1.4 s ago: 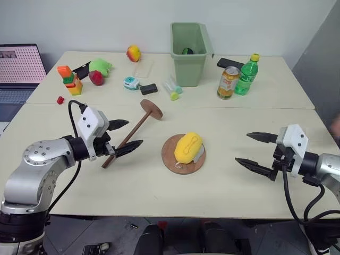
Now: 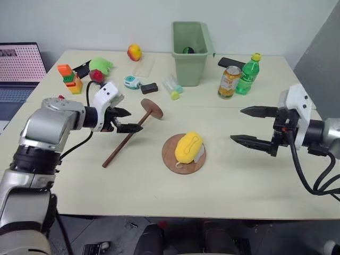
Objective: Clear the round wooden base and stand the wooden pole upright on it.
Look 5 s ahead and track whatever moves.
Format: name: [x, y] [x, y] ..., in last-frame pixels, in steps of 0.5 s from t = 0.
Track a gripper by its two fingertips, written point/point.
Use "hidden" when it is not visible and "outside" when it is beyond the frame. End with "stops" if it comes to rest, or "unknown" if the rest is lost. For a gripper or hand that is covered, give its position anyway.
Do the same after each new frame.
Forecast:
yellow sponge with loop: [189, 148] [186, 147] [182, 148] [173, 149] [185, 132] [214, 114] [238, 116] [251, 116] stops
wooden pole with disc top: [138, 127] [133, 128] [129, 129] [125, 131] [127, 130] [127, 130] [127, 130] [130, 128] stops
left gripper: [132, 114]/[143, 128] [154, 121]/[152, 145] [150, 134]/[141, 161] [146, 139]/[137, 166] [152, 136]/[145, 163] [156, 135]/[149, 162] [156, 133]/[151, 160] [138, 128]/[140, 150] [127, 129]/[138, 139] [120, 134]/[133, 144] [121, 134]/[127, 140]
right gripper: [240, 111]/[230, 137] [208, 129]/[204, 155] [184, 136]/[195, 159] [172, 140]/[181, 156] [191, 125]/[193, 134] [224, 111]/[222, 123] [248, 113]/[244, 134] [232, 125]/[230, 150] [217, 132]/[219, 157] [213, 132]/[215, 157] [211, 132]/[214, 157]

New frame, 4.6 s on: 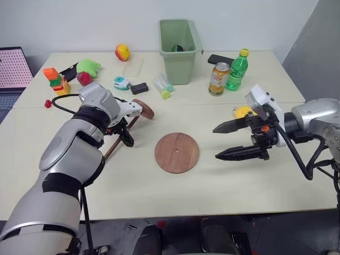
yellow sponge with loop: [252, 116] [252, 116] [254, 116] [256, 117] stops
wooden pole with disc top: [129, 128] [130, 118] [139, 79] [170, 61] [187, 101] [183, 103] [181, 104] [180, 106] [182, 107] stops
left gripper: [119, 135]/[132, 146] [124, 127]/[129, 133] [143, 96]/[146, 100] [186, 90]/[188, 95] [194, 121]/[196, 126] [192, 122]/[193, 127] [190, 123]/[192, 128] [189, 125]/[191, 130] [188, 125]/[190, 133] [177, 126]/[181, 142] [158, 127]/[161, 151]
right gripper: [212, 131]/[215, 156] [212, 132]/[213, 156] [214, 129]/[212, 153] [214, 130]/[210, 153] [216, 135]/[211, 159] [217, 137]/[212, 161] stops

